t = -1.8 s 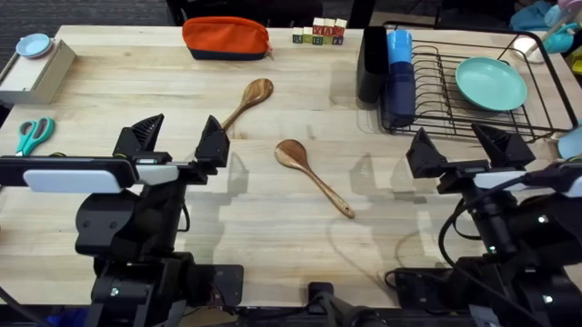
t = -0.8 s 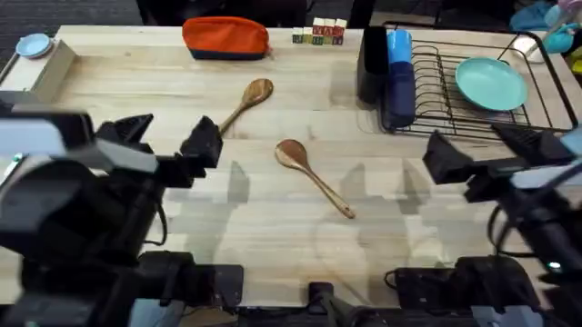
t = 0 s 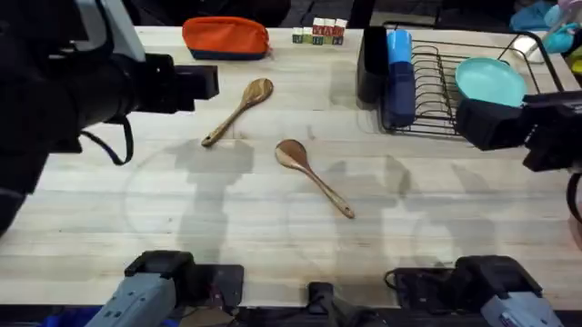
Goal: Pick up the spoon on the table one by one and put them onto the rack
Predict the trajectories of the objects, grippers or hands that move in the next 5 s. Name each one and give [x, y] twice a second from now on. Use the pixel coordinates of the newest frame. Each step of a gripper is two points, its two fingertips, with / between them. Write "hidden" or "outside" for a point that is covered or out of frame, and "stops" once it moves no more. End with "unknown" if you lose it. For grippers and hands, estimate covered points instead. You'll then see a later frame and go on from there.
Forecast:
wooden spoon: [240, 109] [240, 109] [240, 109] [240, 109] [240, 109] [240, 109] [241, 110] [243, 111] [240, 111] [232, 68] [265, 23]
robot's left gripper: [151, 73]/[201, 75] [162, 69]/[209, 76] [189, 84]/[226, 90] [210, 90]/[242, 101] [225, 88]/[253, 106] [226, 105]/[251, 121] [234, 109]/[251, 119] [240, 112]/[245, 115] [242, 111]/[242, 111] [232, 68]/[232, 68] [273, 12]/[273, 12]

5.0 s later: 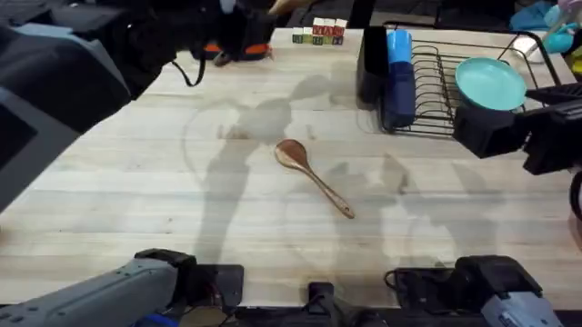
wooden spoon: [265, 23] hidden [356, 2] [364, 4] [378, 7] [391, 11] [391, 12] [392, 12] [392, 15] [392, 24] [393, 32]
robot's left gripper: [273, 12]/[273, 12] outside outside outside outside outside outside outside outside [399, 26]/[399, 26] [386, 46]/[387, 46]

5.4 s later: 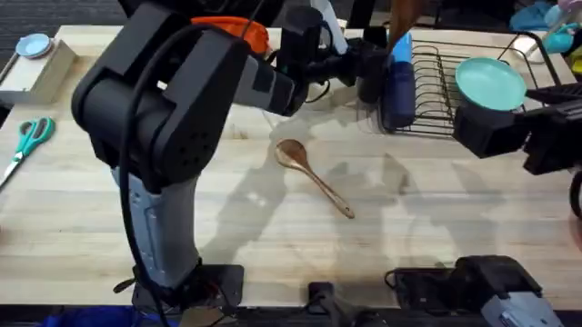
wooden spoon: [393, 35] [383, 32] [375, 36] [366, 40] stops
robot's left gripper: [388, 51]/[393, 54] [380, 46]/[407, 62] [363, 46]/[391, 63] [318, 61]/[350, 88] [266, 71]/[310, 85] [194, 69]/[245, 73] [167, 74]/[220, 74] stops
robot's right gripper: [465, 100]/[532, 87] [465, 100]/[532, 87] [465, 100]/[532, 88] [465, 100]/[532, 88] [465, 100]/[532, 88] [412, 109]/[460, 93] [334, 144]/[370, 122] [313, 166]/[348, 145] [303, 188]/[334, 167] [301, 191]/[331, 166] [302, 186]/[318, 171]

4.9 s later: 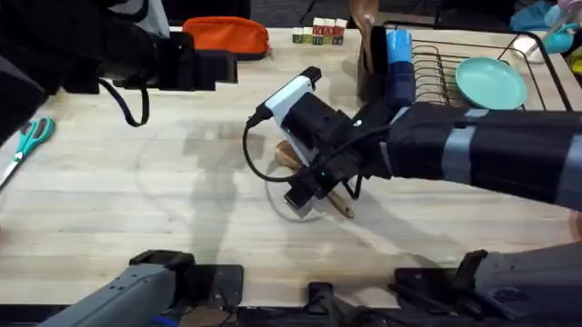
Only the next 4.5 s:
wooden spoon: [312, 175] [311, 177] [314, 143] [338, 80] [364, 15] hidden [375, 7] [373, 23] [370, 30] [367, 35]
robot's right gripper: [299, 190]/[326, 166] [310, 175]/[311, 174] [311, 148]/[311, 148] [333, 79]/[333, 79] outside outside outside [376, 7]/[377, 7] [372, 30]/[372, 30] [363, 36]/[385, 33]

